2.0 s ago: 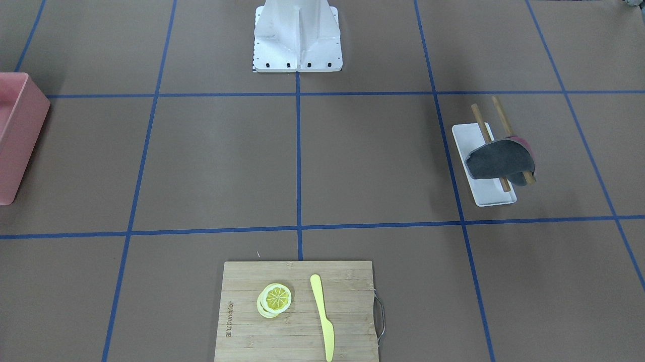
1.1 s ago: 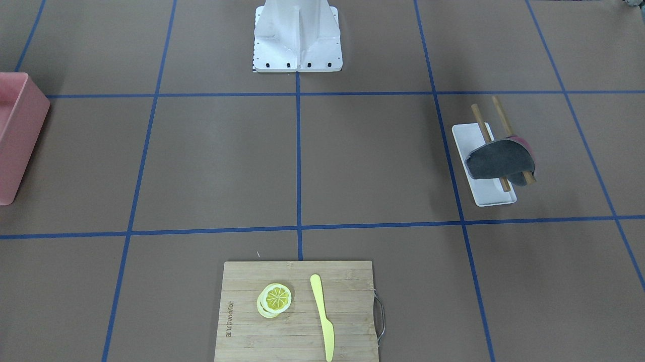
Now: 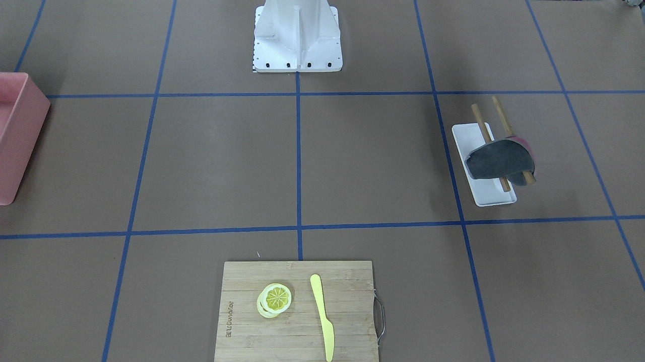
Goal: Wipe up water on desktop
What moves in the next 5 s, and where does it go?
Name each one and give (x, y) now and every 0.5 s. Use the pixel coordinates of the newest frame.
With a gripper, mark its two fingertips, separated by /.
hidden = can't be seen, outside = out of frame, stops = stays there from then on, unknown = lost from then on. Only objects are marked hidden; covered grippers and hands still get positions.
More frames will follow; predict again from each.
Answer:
grey and pink cloth: (501, 160) (501, 160) (501, 160) (501, 160) (501, 160) (501, 160) (501, 160) (501, 160) (498, 161) (499, 162) (514, 158)
robot's left gripper: outside outside outside outside outside/(621, 151) (582, 152)/(561, 163) (552, 163)/(531, 175) (544, 163)/(524, 173) (533, 165)/(519, 171) (527, 164)/(525, 165) (556, 157)/(554, 157)

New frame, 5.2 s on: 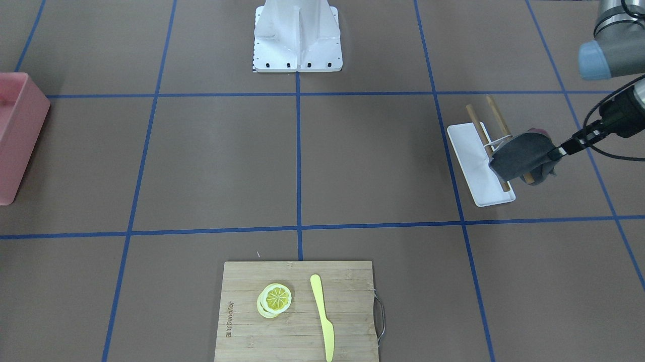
grey and pink cloth: (524, 156) (478, 164) (432, 172) (386, 175) (343, 156) (300, 137) (276, 124) (270, 120) (271, 122) (273, 124) (265, 120)
robot's left gripper: (578, 151)/(577, 152) (581, 155)/(581, 156) (501, 170)/(501, 172) (407, 170)/(407, 172) (358, 156)/(358, 157) (318, 132)/(318, 134) (294, 117)/(293, 119) (290, 113)/(289, 114) stops
robot's right gripper: outside outside (36, 134)/outside (125, 129)/(83, 163) (221, 109)/(188, 142) (274, 88)/(245, 121) (284, 86)/(254, 118) (284, 85)/(255, 117) (281, 95)/(261, 116) (275, 104)/(269, 110) (273, 106)/(271, 108)

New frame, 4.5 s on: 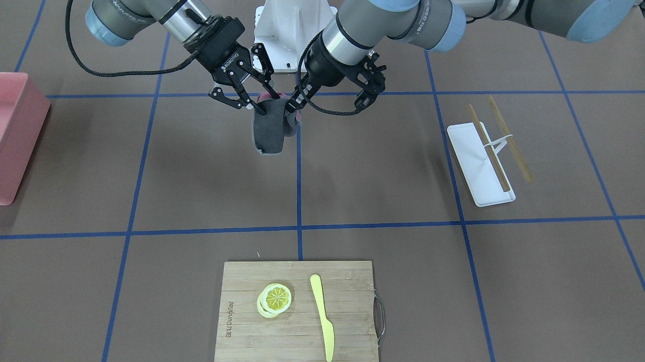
grey and pink cloth: (273, 124) (265, 120) (256, 117) (197, 131) (125, 150) (135, 146) (144, 142) (164, 129) (155, 139) (128, 161) (101, 183)
robot's left gripper: (290, 109)/(289, 110) (292, 108)/(290, 110) (312, 105)/(300, 122) (356, 118)/(339, 143) (441, 136)/(420, 158) (520, 136)/(499, 154) (563, 135)/(542, 152) (572, 138)/(551, 157) stops
robot's right gripper: (275, 104)/(270, 110) (273, 106)/(271, 108) (260, 97)/(258, 99) (200, 108)/(198, 110) (124, 133)/(121, 134) (105, 126)/(102, 128) (145, 128)/(143, 129) (177, 115)/(175, 116) (177, 121)/(175, 122) (138, 163)/(135, 164) (88, 197)/(86, 198)

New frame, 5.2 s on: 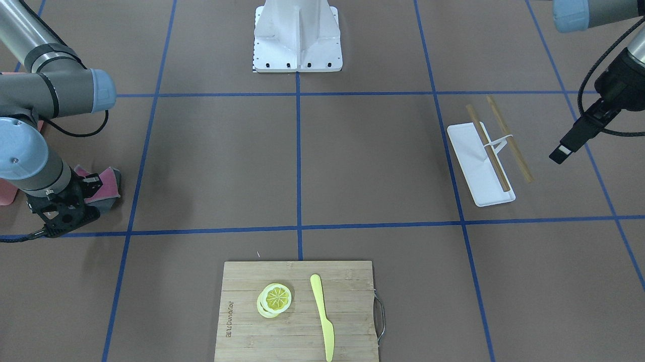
grey and pink cloth: (96, 190) (142, 173) (172, 158) (164, 147) (155, 138) (106, 158) (58, 179) hidden hidden hidden (1, 124)
robot's left gripper: (577, 142)/(555, 160) (579, 146)/(558, 166) (589, 151)/(568, 172) (592, 152)/(571, 172) (592, 151)/(571, 171) (593, 151)/(571, 171) (614, 150)/(591, 169) outside/(643, 149) outside stops
robot's right gripper: (84, 203)/(81, 204) (143, 182)/(141, 183) (196, 128)/(194, 129) (190, 115)/(188, 115) (145, 149)/(143, 150) (94, 181)/(92, 182) (51, 181)/(47, 182) outside outside outside outside

